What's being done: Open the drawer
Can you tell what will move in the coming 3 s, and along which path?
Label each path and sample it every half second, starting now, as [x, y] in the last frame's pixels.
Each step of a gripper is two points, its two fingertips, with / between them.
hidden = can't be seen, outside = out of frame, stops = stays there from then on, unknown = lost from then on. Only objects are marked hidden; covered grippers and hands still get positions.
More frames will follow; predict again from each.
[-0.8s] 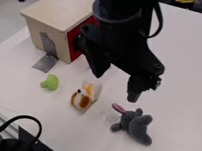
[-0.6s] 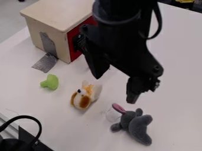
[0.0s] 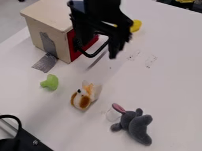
wooden drawer with red front: [68, 31] [68, 31] [68, 31] [68, 31] [68, 31] [87, 37] [99, 41]
black robot gripper: [84, 45]/[112, 58] [80, 40]/[102, 50] [85, 47]/[104, 56] [90, 54]/[106, 62] [94, 59]/[101, 62] [118, 65]/[123, 68] [132, 69]/[137, 73]

